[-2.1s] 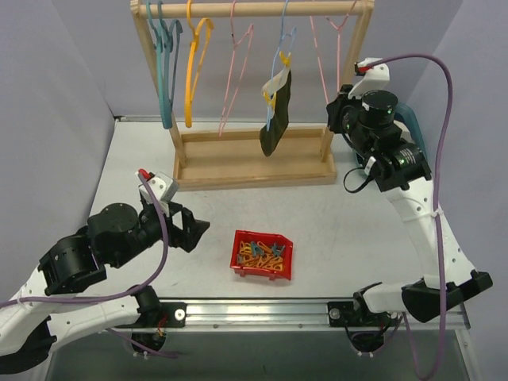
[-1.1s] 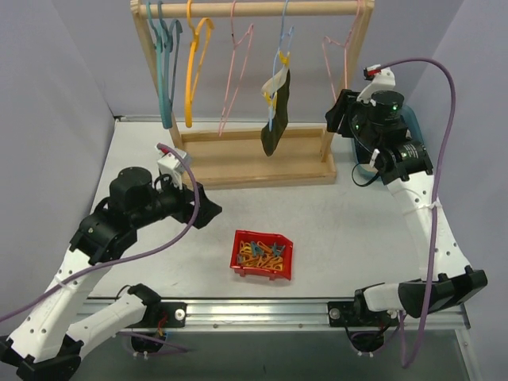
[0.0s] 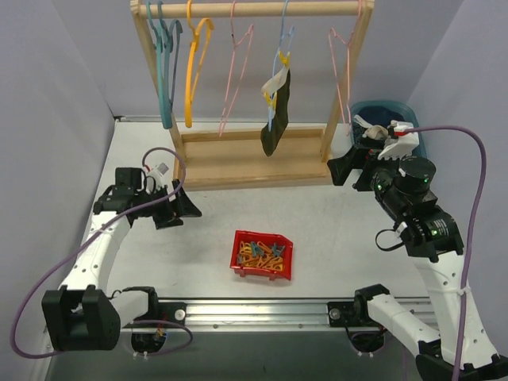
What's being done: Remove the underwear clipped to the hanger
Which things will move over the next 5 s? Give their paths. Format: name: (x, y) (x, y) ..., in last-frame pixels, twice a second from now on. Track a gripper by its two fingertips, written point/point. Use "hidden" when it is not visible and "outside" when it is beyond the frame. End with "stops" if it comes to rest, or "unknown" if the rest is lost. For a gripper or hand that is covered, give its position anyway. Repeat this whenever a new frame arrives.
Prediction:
dark green underwear: (276, 112) (276, 112) (276, 112) (276, 112) (275, 112) (275, 112) (277, 111) (277, 112) (279, 112) (285, 112) (291, 110)
light blue wire hanger: (279, 65) (279, 65) (279, 65) (279, 65) (280, 64) (280, 63) (281, 62) (282, 62) (285, 61) (290, 58) (297, 54)
yellow clothespin: (271, 100) (271, 100) (271, 100) (271, 100) hidden hidden hidden hidden hidden (291, 89) (297, 85)
robot's left gripper: (183, 222)/(201, 213) (198, 216)/(199, 216) (180, 203)/(187, 203) (149, 209)/(173, 202) stops
robot's right gripper: (330, 161)/(363, 162) (319, 164)/(350, 161) (265, 159)/(300, 149) (258, 124)/(296, 125) (271, 120)/(281, 121) (266, 119)/(283, 119) (282, 109)/(290, 109) (279, 114)/(289, 114) (283, 119)/(287, 118) (296, 109)/(300, 108) (300, 101)/(304, 101)

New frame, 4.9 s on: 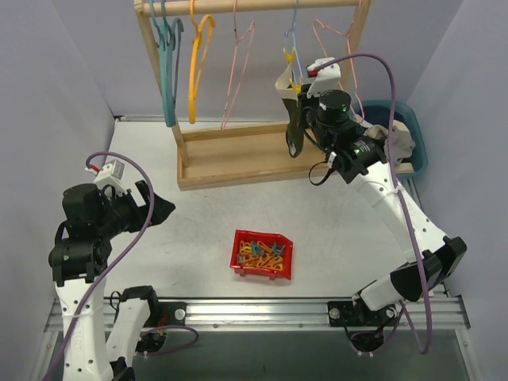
dark green underwear: (291, 110) (292, 109) (291, 127) (307, 174) (310, 217) (306, 232) (302, 217) (285, 213) stops
light blue wire hanger: (295, 56) (306, 48) (306, 62) (318, 111) (316, 158) (313, 175) (310, 178) (284, 194) (284, 194) (281, 197) (278, 198)
yellow clothespin: (297, 87) (301, 73) (304, 96) (320, 145) (318, 188) (314, 200) (299, 198) (266, 213) (265, 212) (263, 214) (261, 214)
yellow clothespin: (289, 56) (282, 45) (277, 65) (278, 113) (271, 164) (268, 181) (283, 171) hidden hidden hidden hidden
robot's left gripper: (150, 212)/(173, 205) (153, 212)/(175, 205) (155, 210)/(176, 204) (167, 199)/(185, 197) (211, 199)/(214, 208) (252, 194)/(256, 206) (257, 189)/(265, 200) (249, 214)/(263, 220) (238, 221)/(256, 215) (249, 220)/(263, 205) (256, 218)/(267, 200)
robot's right gripper: (300, 102)/(304, 101) (306, 88)/(310, 87) (309, 110)/(313, 109) (336, 144)/(340, 142) (335, 204)/(337, 202) (331, 213)/(334, 211) (319, 209)/(321, 208) (300, 223)/(302, 222) (301, 223)/(303, 222) (297, 226)/(300, 225) (292, 231)/(294, 229)

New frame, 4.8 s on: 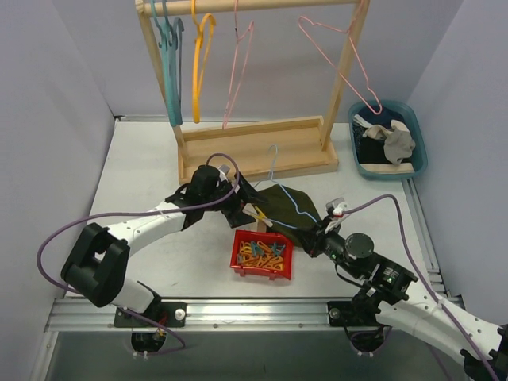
dark green underwear: (287, 213) (287, 213) (287, 213) (287, 213) (287, 212) (286, 210) (282, 207) stops
light blue wire hanger: (278, 198) (278, 198) (276, 197) (277, 196) (281, 195) (288, 195) (286, 198) (286, 213) (287, 218) stops
yellow clothespin: (260, 214) (261, 214) (262, 214) (264, 213) (267, 211) (266, 211) (264, 208) (264, 208) (267, 208) (269, 207) (271, 207)
yellow clothespin: hidden hidden (242, 206) hidden hidden hidden (240, 188) (243, 176) (246, 171) (252, 167) (257, 164)
robot's left gripper: (255, 219)/(268, 202) (256, 223)/(266, 203) (254, 222)/(264, 203) (259, 216)/(265, 201) (264, 211)/(265, 209) (263, 212)/(263, 211) (259, 208)/(260, 207) (259, 207)/(260, 206) (263, 207)/(264, 207) stops
robot's right gripper: (293, 230)/(295, 228) (293, 229)/(295, 228) (291, 229)/(293, 227) (291, 228)/(293, 226) (293, 224)/(295, 223) (298, 216)/(300, 215) (295, 223)/(315, 228) (302, 228)/(327, 233) (293, 206)/(317, 214) (295, 191)/(310, 200) (282, 198)/(286, 205)

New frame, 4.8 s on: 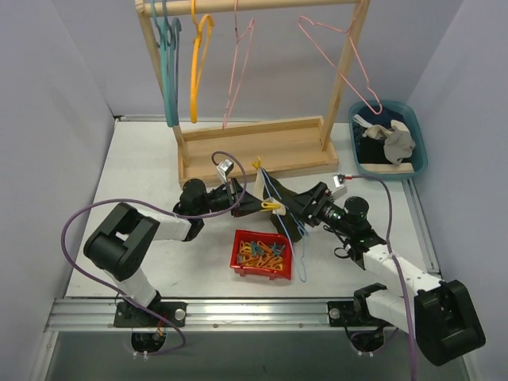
dark green underwear: (279, 206) (278, 207) (278, 208) (280, 210) (283, 211) (284, 212) (283, 213) (283, 214) stops
light blue wire hanger: (286, 221) (286, 221) (286, 221) (290, 223) (294, 225) (294, 225) (294, 226) (294, 224) (294, 222) (292, 222) (284, 222)
yellow clothespin: (256, 164) (259, 163) (261, 162) (263, 165) (264, 168) (263, 170) (263, 169) (262, 170) (260, 171) (258, 173) (262, 176)
robot's left gripper: (267, 205)/(267, 205) (268, 205)/(268, 205) (270, 206)/(270, 205) (264, 212)/(268, 203) (259, 204)/(264, 196) (267, 219)/(273, 205) (272, 214)/(274, 207) (273, 211)/(274, 206) (274, 211)/(274, 207) (270, 210)/(270, 207) (264, 208)/(264, 205)
robot's right gripper: (283, 199)/(291, 208) (281, 199)/(282, 206) (279, 204)/(279, 208) (279, 205)/(279, 207) (285, 206)/(285, 208) (284, 207)/(284, 210) (285, 207)/(285, 209) (286, 205)/(286, 207) stops

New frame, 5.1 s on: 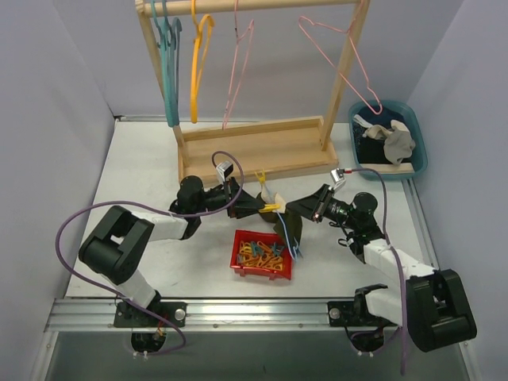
dark green underwear: (282, 217) (287, 207) (290, 206) (298, 214) (298, 214) (291, 186) (296, 190) (301, 200) (302, 202) stops
light blue wire hanger: (284, 222) (284, 221) (287, 215) (295, 221) (295, 221) (288, 210) (299, 215) (305, 229) stops
yellow clothespin: (270, 208) (268, 206) (272, 200) (275, 210) (275, 210) (270, 209) (261, 216) (254, 235) (255, 243) (256, 248) (256, 248)
yellow clothespin: (261, 176) (264, 172) (281, 164) (286, 174) (286, 174) (264, 148) (271, 158) (260, 184) stops
robot's left gripper: (264, 208)/(264, 205) (260, 207)/(261, 205) (267, 195)/(269, 194) (270, 208)/(273, 207) (270, 208)/(273, 206) (266, 207)/(268, 206) (255, 212)/(257, 210) (248, 239)/(251, 238) (232, 253)/(253, 254) (222, 227)/(245, 227) (210, 223)/(232, 221)
robot's right gripper: (287, 205)/(288, 205) (315, 195)/(317, 196) (309, 196)/(325, 197) (285, 207)/(299, 205) (272, 223)/(284, 223) (280, 234)/(282, 234) (295, 236)/(297, 236) (297, 234)/(313, 235) (287, 206)/(308, 208) (275, 182)/(294, 186) (272, 194)/(288, 194)

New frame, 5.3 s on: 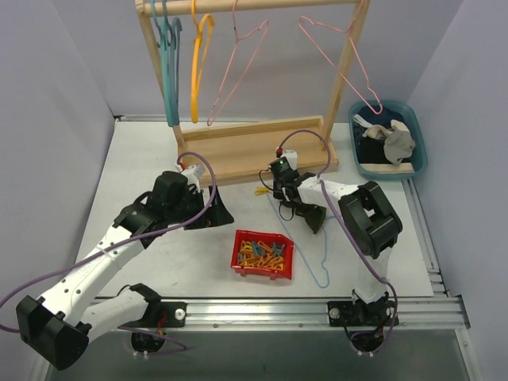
dark green underwear: (303, 206) (310, 212) (310, 209) (310, 208) (310, 209) (311, 210) (312, 212) (316, 215) (317, 216) (312, 208) (306, 197)
light blue wire hanger: (306, 233) (312, 241) (312, 237) (312, 235) (313, 237) (314, 238) (316, 240) (318, 241) (318, 241) (317, 243) (314, 245)
yellow clothespin: (262, 190) (269, 198) (270, 187) (270, 183) (269, 187) (268, 191) (266, 193) (265, 218) (264, 244) (261, 250) (260, 251)
robot's left gripper: (211, 222)/(232, 220) (229, 212)/(248, 208) (245, 199)/(260, 192) (254, 188)/(266, 177) (258, 194)/(268, 180) (266, 187)/(267, 187) (261, 193)/(261, 193) (256, 201)/(256, 201) (248, 254)/(251, 254) (239, 244)/(260, 246) (236, 239)/(256, 241)
robot's right gripper: (280, 194)/(283, 194) (287, 199)/(289, 199) (291, 187)/(293, 187) (287, 188)/(290, 188) (287, 188)/(289, 188) (287, 189)/(290, 189) (292, 189)/(295, 190) (299, 192)/(302, 192) (302, 195)/(305, 195) (309, 171)/(312, 172) (337, 163)/(340, 165)

